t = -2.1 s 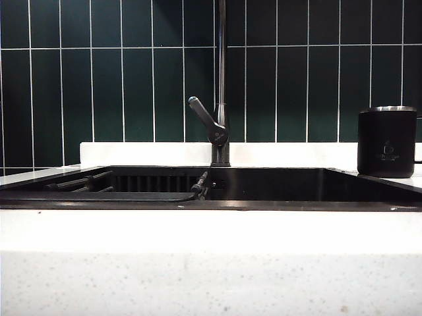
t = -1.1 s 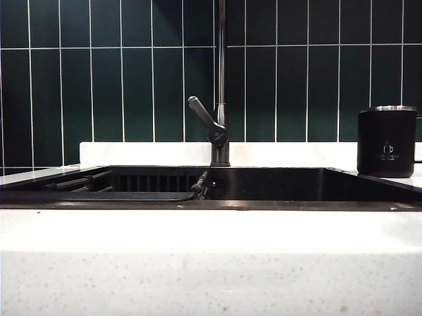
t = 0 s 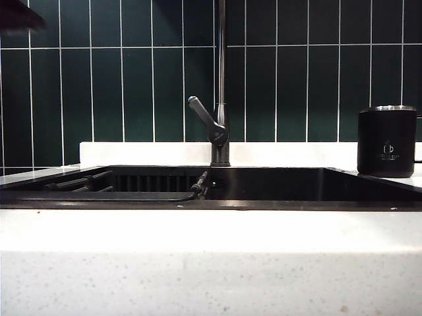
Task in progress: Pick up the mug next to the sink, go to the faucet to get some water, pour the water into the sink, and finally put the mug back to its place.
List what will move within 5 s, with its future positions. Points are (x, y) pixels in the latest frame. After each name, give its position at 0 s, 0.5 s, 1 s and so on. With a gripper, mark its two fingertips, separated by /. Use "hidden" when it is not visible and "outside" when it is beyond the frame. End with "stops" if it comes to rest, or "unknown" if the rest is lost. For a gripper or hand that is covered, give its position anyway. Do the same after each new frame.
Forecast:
black mug: (388, 142) (388, 142) (388, 142) (388, 142) (388, 142) (389, 141) (387, 139) (373, 119) (326, 80) (262, 62) (229, 62)
robot's left gripper: (31, 28)/(44, 24) (77, 69)/(87, 66) (91, 87)/(100, 84) (97, 92)/(106, 90) (102, 100)/(110, 98) (108, 108)/(115, 105) (111, 112)/(117, 109) (138, 83)/(143, 78) (168, 89)/(171, 84) (177, 107)/(182, 103) (200, 113)/(203, 110)
robot's right gripper: outside outside outside outside outside outside outside (412, 110)/(414, 110) (340, 68)/(342, 69) (282, 69)/(283, 70) (254, 69)/(255, 69)

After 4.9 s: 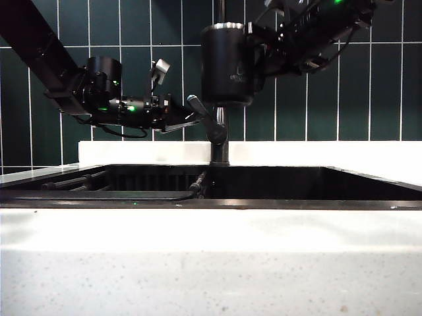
black mug: (229, 65) (227, 54) (226, 49) (225, 49) (224, 53) (223, 54) (224, 55) (235, 65) (281, 104) (302, 106) (304, 95)
robot's left gripper: (198, 118)/(202, 114) (200, 95)/(203, 92) (202, 95)/(203, 90) (202, 94)/(202, 89) (200, 99)/(202, 95) (199, 102)/(201, 98) (194, 103)/(200, 101) (196, 69)/(200, 63) (179, 44)/(187, 38) (177, 56)/(185, 49) (173, 71)/(182, 64)
robot's right gripper: (254, 74)/(255, 75) (251, 59)/(252, 59) (251, 60)/(252, 61) (250, 61)/(250, 61) (248, 64)/(249, 64) (246, 64)/(247, 64) (247, 65)/(247, 65) (259, 72)/(259, 72) (286, 83)/(286, 82) (293, 80)/(294, 79) (284, 59)/(284, 58)

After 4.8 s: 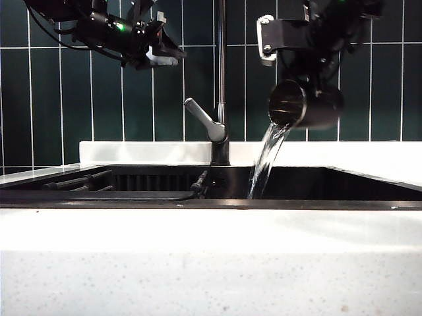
black mug: (307, 104) (302, 86) (320, 79) (355, 85) (363, 103) (367, 117) (372, 120) (382, 132) (383, 139) stops
robot's left gripper: (176, 61)/(185, 54) (172, 75)/(181, 68) (171, 81)/(177, 75) (168, 75)/(175, 72) (142, 64)/(149, 63) (107, 49)/(115, 49) (84, 60)/(92, 60) (65, 25)/(73, 23) (63, 33)/(71, 31) (54, 40)/(62, 38) (12, 25)/(14, 24)
robot's right gripper: (288, 73)/(288, 72) (284, 51)/(284, 50) (298, 46)/(298, 45) (379, 63)/(380, 62) (395, 82)/(396, 82) (398, 106)/(399, 106) (405, 106)/(406, 106) (419, 124)/(420, 124) (421, 141)/outside outside outside

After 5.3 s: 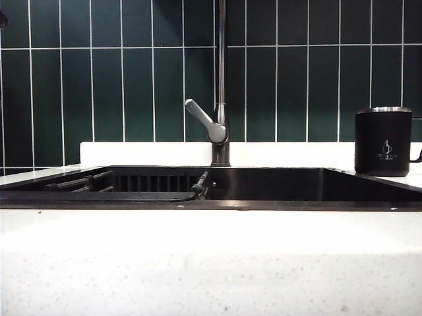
robot's left gripper: outside outside/(0, 83) outside outside outside outside outside outside outside stops

